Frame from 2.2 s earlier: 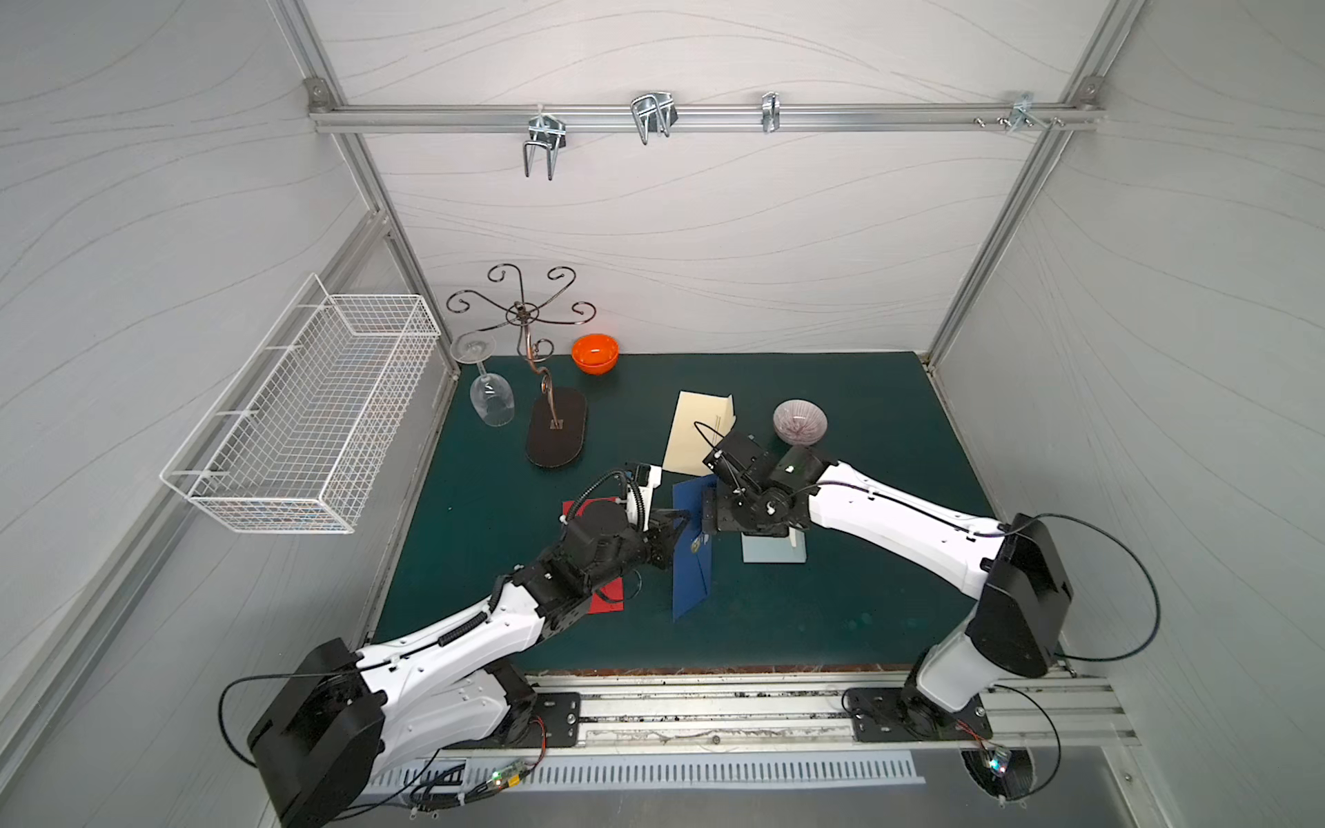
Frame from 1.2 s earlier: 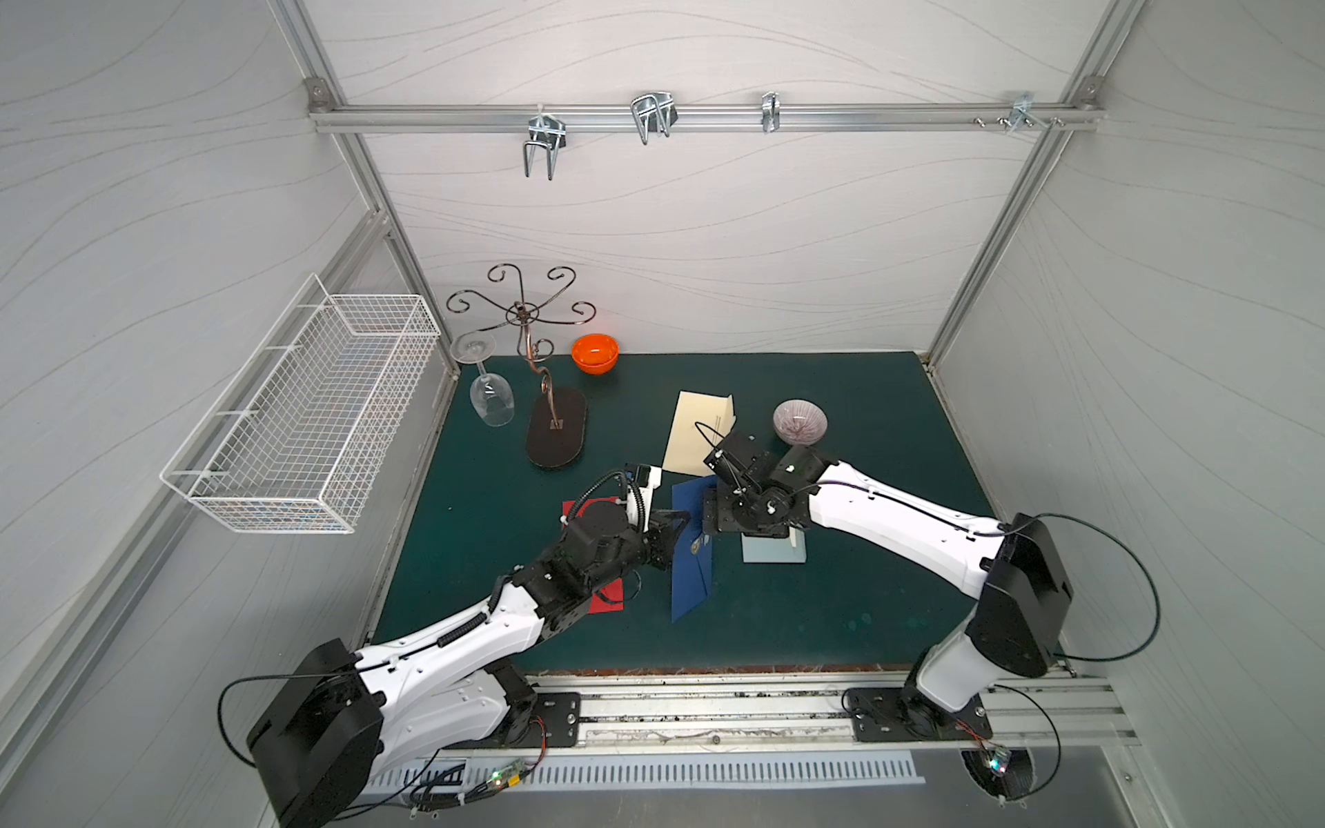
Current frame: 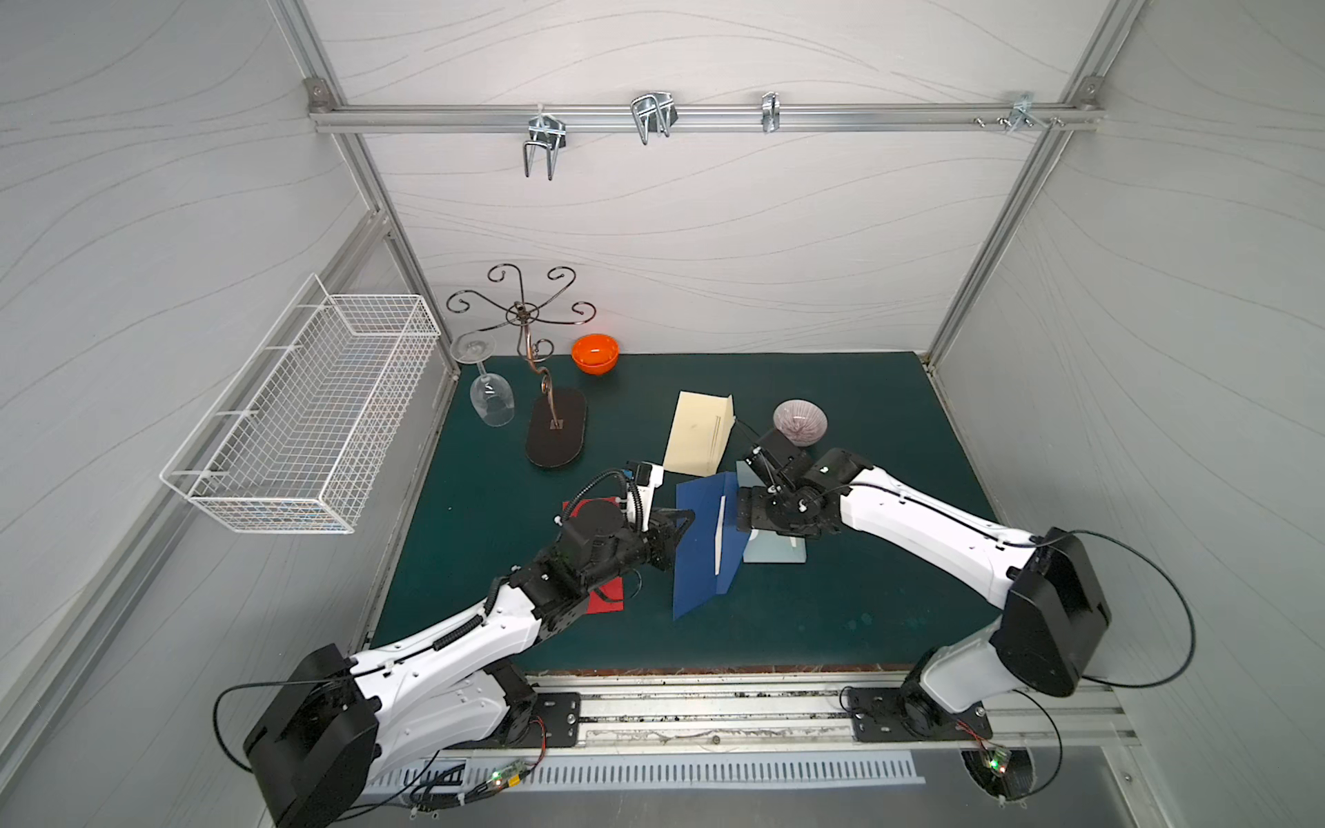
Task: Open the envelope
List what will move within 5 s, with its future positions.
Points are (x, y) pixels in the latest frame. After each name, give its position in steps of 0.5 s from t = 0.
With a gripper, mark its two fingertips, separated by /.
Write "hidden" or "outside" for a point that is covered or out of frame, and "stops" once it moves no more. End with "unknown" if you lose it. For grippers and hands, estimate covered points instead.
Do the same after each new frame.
blue envelope: (708, 540) (679, 511) (681, 495) (698, 495) (702, 494) (706, 493) (710, 493) (716, 499) (714, 512) (713, 525) (697, 540)
robot's left gripper: (694, 513)/(694, 513) (654, 482)/(654, 482) (649, 469)/(649, 469) (664, 464)/(664, 464) (669, 463)/(669, 463) (671, 462)/(671, 462) (673, 464)/(673, 463) (657, 486)/(671, 473) (628, 509)/(651, 493) (600, 516)/(629, 501) (585, 524)/(615, 507)
robot's right gripper: (739, 518)/(787, 522) (730, 507)/(777, 504) (739, 518)/(770, 517) (735, 509)/(753, 510) (743, 502)/(752, 505) (750, 498)/(754, 501) (753, 501)/(753, 501) (756, 510)/(756, 510) (778, 508)/(778, 508) (750, 524)/(750, 524) (724, 544)/(724, 545)

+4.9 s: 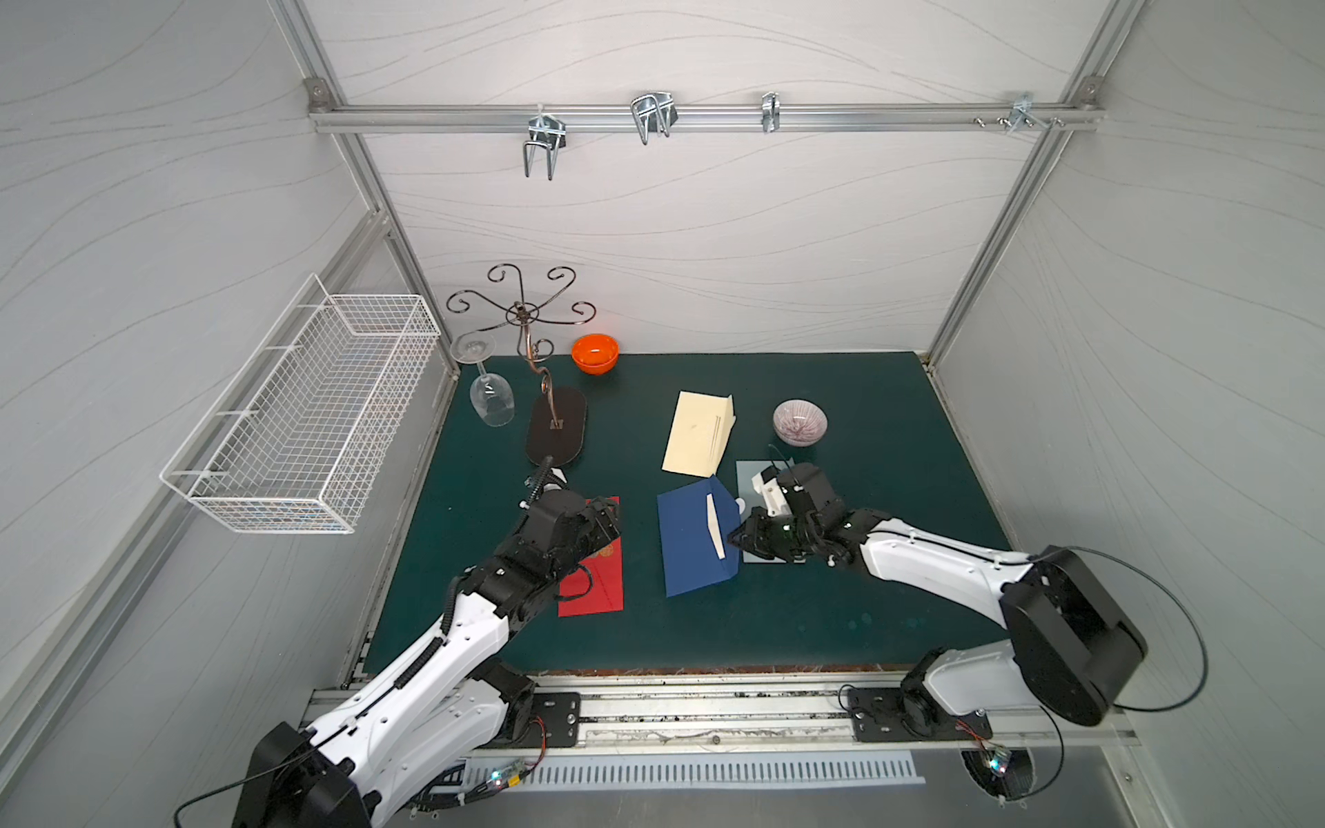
robot's left gripper: (586, 522)/(616, 505) (583, 529)/(612, 512) (582, 531)/(612, 514) (582, 538)/(610, 520) (563, 559)/(580, 539) (556, 548)/(571, 527) (562, 547)/(576, 526) (578, 561)/(589, 540) (575, 579)/(588, 558) (579, 565)/(588, 551) (585, 568)/(592, 557)
robot's right gripper: (726, 539)/(726, 539) (720, 558)/(722, 559) (721, 548)/(733, 552) (721, 511)/(746, 513) (648, 529)/(675, 525) (609, 530)/(635, 527) (606, 542)/(633, 540) stops

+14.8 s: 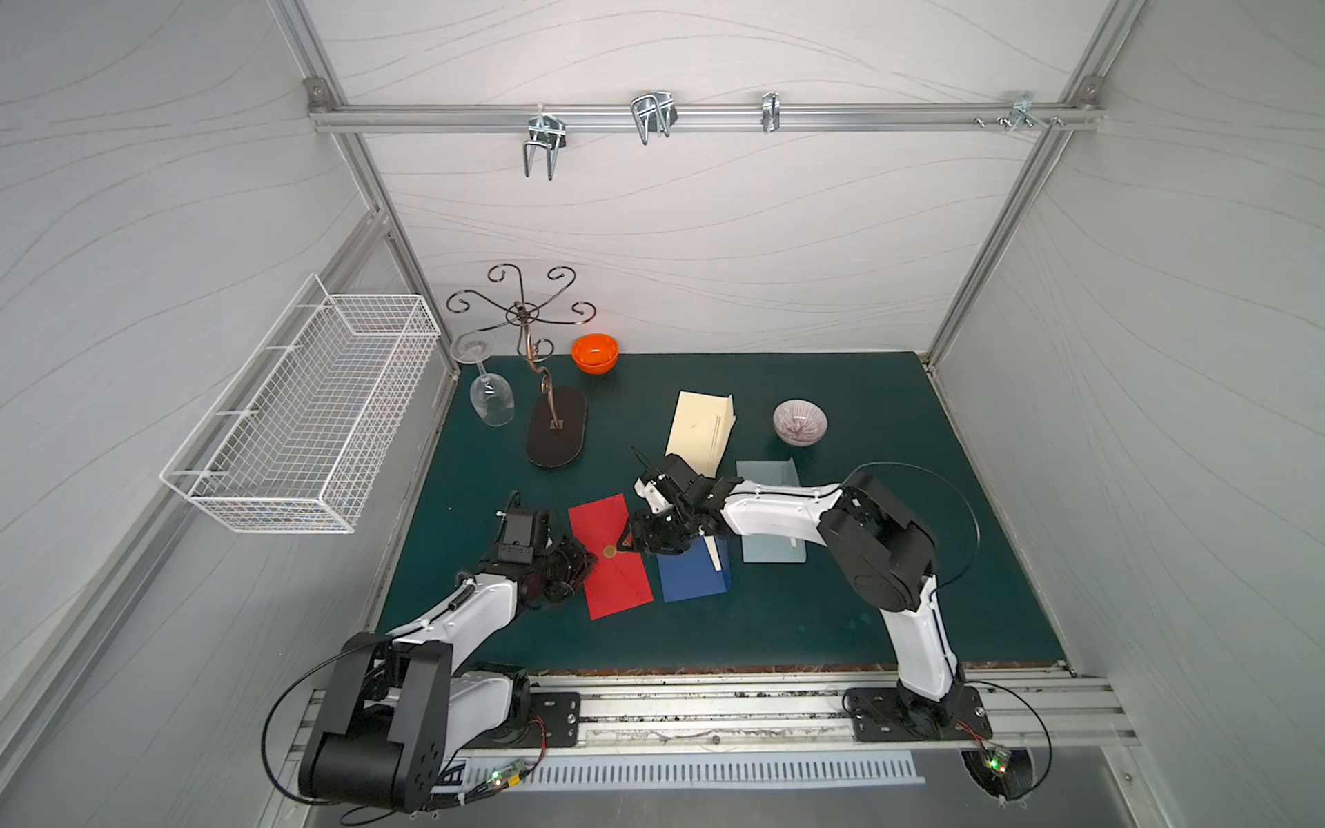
robot's left gripper: (592, 565)/(597, 558) (591, 566)/(596, 559) (590, 576)/(596, 568) (592, 583)/(594, 580) (594, 580)/(596, 576) (594, 579)/(596, 576) (584, 589)/(593, 574) (570, 590)/(588, 565) (580, 580)/(596, 555) stops

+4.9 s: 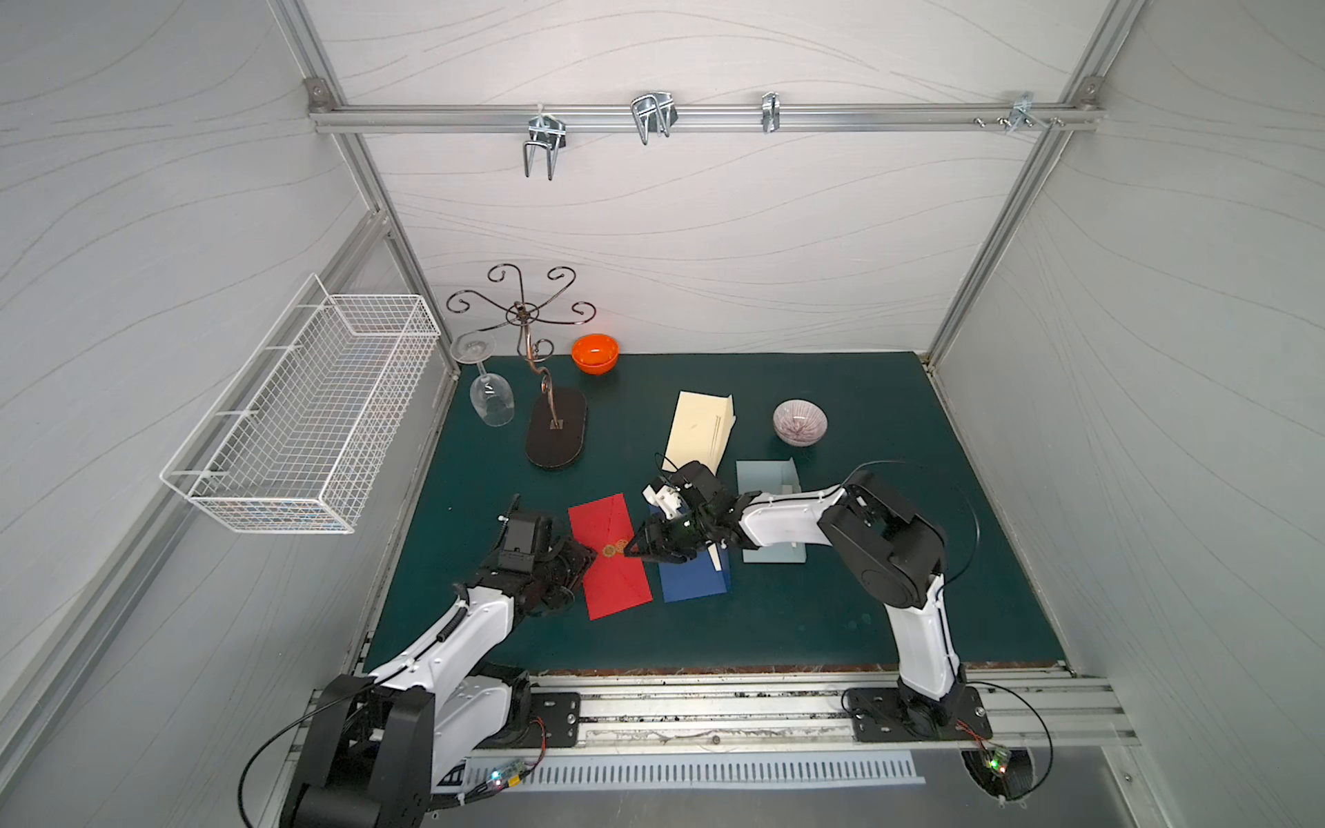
red envelope: (609, 557) (619, 549) (623, 544) (656, 499) (667, 486) (668, 480) (664, 489) (653, 506) (641, 514) stops
robot's left gripper: (584, 576)/(598, 555) (594, 571)/(607, 552) (602, 570)/(614, 552) (607, 525)/(620, 505) (629, 468)/(636, 453) (637, 461)/(642, 449) (641, 455)/(641, 454) (635, 473)/(635, 473) (625, 502)/(626, 502) stops
robot's right gripper: (622, 553)/(636, 557) (625, 548)/(639, 551) (629, 551)/(633, 552) (669, 509)/(670, 509) (687, 496)/(688, 496) (682, 494)/(683, 494) (682, 499)/(684, 500) (704, 487)/(722, 491) (680, 487)/(704, 489) (651, 487)/(681, 490) (642, 486)/(673, 490)

